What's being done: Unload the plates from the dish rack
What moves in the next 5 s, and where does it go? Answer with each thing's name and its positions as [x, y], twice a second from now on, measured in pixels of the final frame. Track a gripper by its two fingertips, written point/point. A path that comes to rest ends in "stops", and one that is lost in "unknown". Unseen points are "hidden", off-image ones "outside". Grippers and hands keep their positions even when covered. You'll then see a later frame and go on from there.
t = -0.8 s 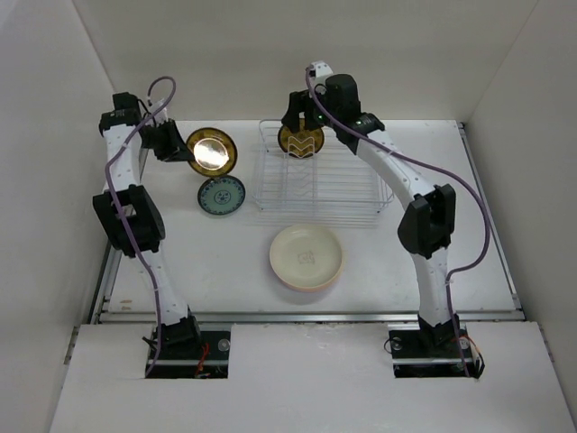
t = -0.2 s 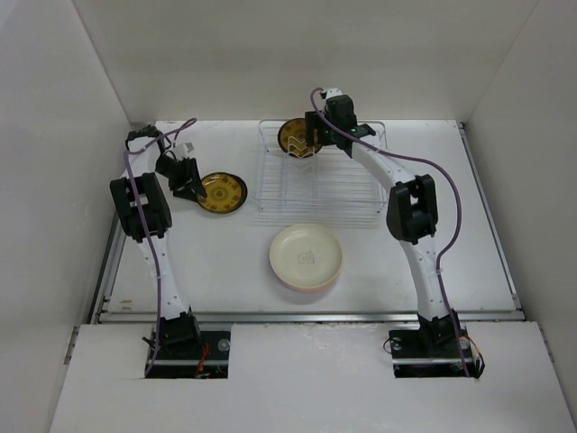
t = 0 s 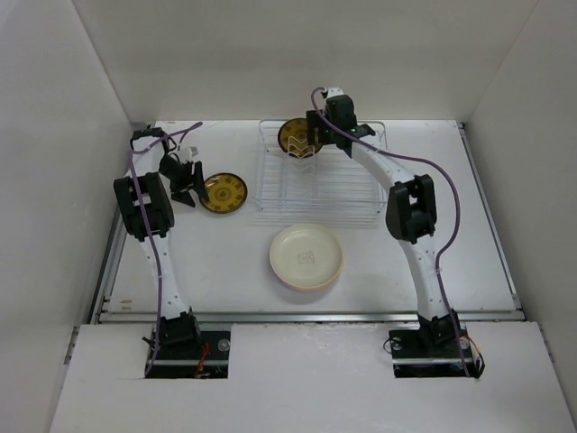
yellow patterned plate: [300, 138] [296, 129] [298, 116] [293, 112] [262, 141] [240, 163] [217, 159] [215, 180] [221, 191] stops
white wire dish rack: [322, 171] [317, 172] [315, 173] [315, 173] [315, 173] [315, 173] [315, 173] [315, 173] [315, 173] [315, 164] [317, 157]
robot's left gripper: [196, 206]/[208, 201] [190, 204]/[203, 201] [188, 200]/[203, 197] [187, 186]/[203, 184] [217, 145]/[235, 149] [232, 159]/[235, 160] [196, 154]/[199, 153] [202, 186]/[205, 185] [199, 204]/[211, 199] [188, 202]/[204, 198] [185, 202]/[201, 198]
robot's right gripper: [309, 137]/[331, 134] [316, 133]/[316, 133] [317, 128]/[317, 128] [319, 107]/[319, 107] [272, 151]/[272, 151] [267, 162]/[267, 162] [274, 143]/[291, 139] [374, 125]/[398, 134] [380, 163]/[390, 166] [381, 154]/[381, 154] [375, 135]/[375, 135]

